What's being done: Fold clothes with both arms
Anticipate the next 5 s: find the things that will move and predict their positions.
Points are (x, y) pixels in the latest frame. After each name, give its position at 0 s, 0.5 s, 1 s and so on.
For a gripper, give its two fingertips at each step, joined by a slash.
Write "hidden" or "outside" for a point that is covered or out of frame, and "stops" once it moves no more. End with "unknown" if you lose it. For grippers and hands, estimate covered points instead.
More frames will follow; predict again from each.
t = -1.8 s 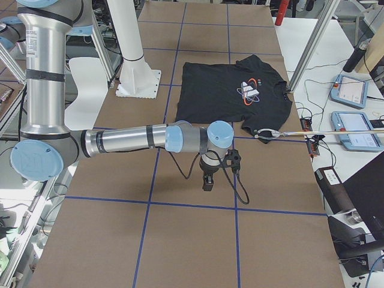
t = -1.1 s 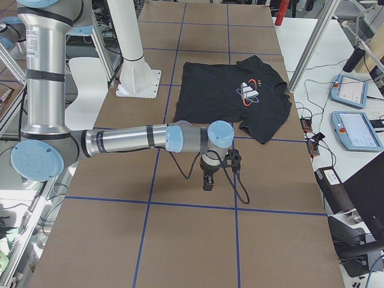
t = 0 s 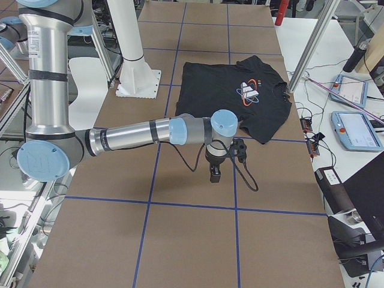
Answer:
robot's right gripper: (210, 161)/(212, 180) (213, 161)/(215, 180) (218, 159)/(220, 178) (236, 151)/(239, 169) (257, 142)/(261, 156) (261, 132)/(266, 145) (261, 132)/(266, 144) (260, 134)/(265, 145) (262, 135)/(266, 145) (263, 138)/(265, 145) (265, 140)/(265, 140)

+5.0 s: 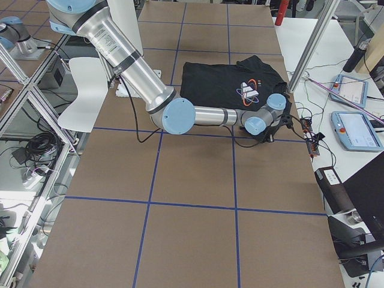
robot's left gripper: outside outside outside outside (238, 8)/(235, 12) (241, 33)/(237, 37) (246, 45)/(244, 49) (249, 50)/(248, 52) (253, 53)/(252, 56) (252, 56)/(252, 58) (253, 58)/(253, 58)
robot's right gripper: (264, 140)/(265, 140) (261, 117)/(261, 117) (262, 100)/(262, 100) (262, 100)/(262, 100) (260, 98)/(260, 103) (245, 101)/(245, 115) (230, 106)/(231, 121) (229, 107)/(229, 122) (228, 109)/(228, 124) stops

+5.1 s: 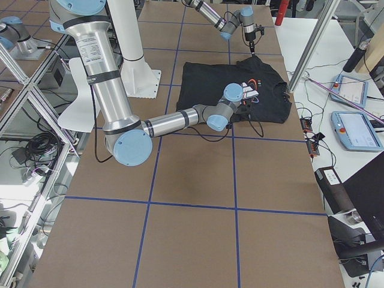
robot's left gripper: (253, 58)/(253, 58) (257, 57)/(257, 57) (257, 63)/(257, 63) (255, 71)/(255, 71) (252, 69)/(254, 71) (241, 60)/(243, 62) (236, 53)/(237, 54) stops
robot's right gripper: (228, 111)/(228, 126) (228, 111)/(228, 126) (228, 112)/(228, 127) (229, 112)/(229, 127) (227, 111)/(227, 126) (207, 108)/(203, 122) (188, 110)/(183, 123) (180, 113)/(174, 126) (176, 114)/(171, 126) (174, 119)/(172, 125) (173, 120)/(173, 120)

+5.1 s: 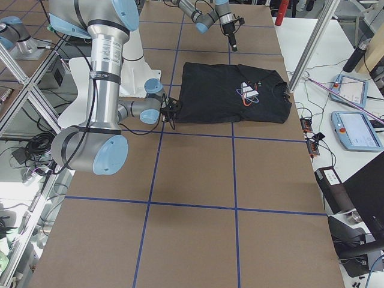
black printed T-shirt: (232, 94) (231, 94) (230, 95) (229, 95) (229, 95) (229, 95) (226, 94) (224, 94) (221, 93) (217, 92) (214, 91)
robot's left gripper: (234, 52)/(235, 53) (230, 50)/(231, 50) (209, 52)/(210, 53) (190, 59)/(192, 61) (184, 62)/(185, 64) (184, 64)/(184, 66) (184, 65)/(184, 65) (182, 55)/(182, 55) (180, 49)/(180, 49) (176, 44)/(176, 44) (186, 41)/(186, 41)
robot's right gripper: (173, 119)/(173, 119) (170, 116)/(170, 116) (167, 115)/(167, 115) (167, 114)/(167, 114) (167, 113)/(167, 114) (168, 113)/(168, 113) (168, 113)/(168, 113) (168, 113)/(168, 113) (165, 110)/(164, 110) (159, 108)/(159, 108) (171, 105)/(171, 105)

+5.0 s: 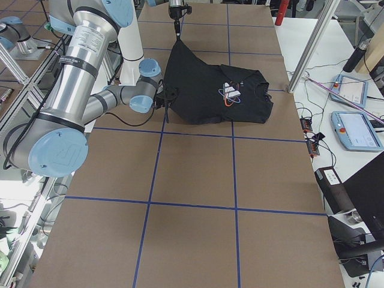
black printed T-shirt: (214, 91) (223, 91) (233, 92) (240, 92) (242, 93) (245, 94) (245, 94) (245, 94) (244, 94) (244, 94) (238, 95)
robot's left gripper: (185, 41)/(185, 41) (210, 42)/(210, 42) (233, 45)/(233, 45) (249, 53)/(250, 53) (257, 55)/(257, 55) (260, 50)/(263, 51) (260, 47)/(264, 49) (259, 47)/(263, 48) (259, 47)/(263, 48) (257, 46)/(261, 47) (255, 45)/(259, 47)
robot's right gripper: (170, 106)/(170, 106) (201, 101)/(201, 101) (234, 106)/(233, 106) (255, 112)/(255, 112) (264, 114)/(263, 115) (270, 105)/(267, 113) (254, 103)/(247, 113) (228, 107)/(221, 118) (218, 110)/(211, 121) (217, 112)/(211, 121) (214, 115)/(213, 116)

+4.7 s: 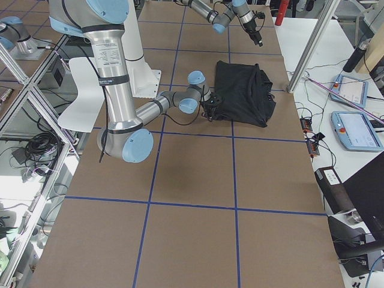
black printed T-shirt: (244, 94) (233, 96) (222, 98) (213, 99) (205, 100) (197, 101) stops
robot's left gripper: (257, 46)/(261, 47) (254, 45)/(258, 47) (253, 44)/(257, 45) (242, 44)/(246, 44) (226, 50)/(229, 51) (213, 64)/(215, 67) (210, 67)/(213, 69) (210, 67)/(212, 70) (210, 69)/(211, 70) (211, 69)/(211, 69) (214, 67)/(214, 67)
robot's right gripper: (216, 113)/(212, 119) (213, 114)/(213, 114) (194, 104)/(194, 104) (155, 89)/(155, 89) (158, 81)/(151, 88) (187, 80)/(177, 92) (210, 85)/(202, 97) (214, 87)/(205, 98) stops

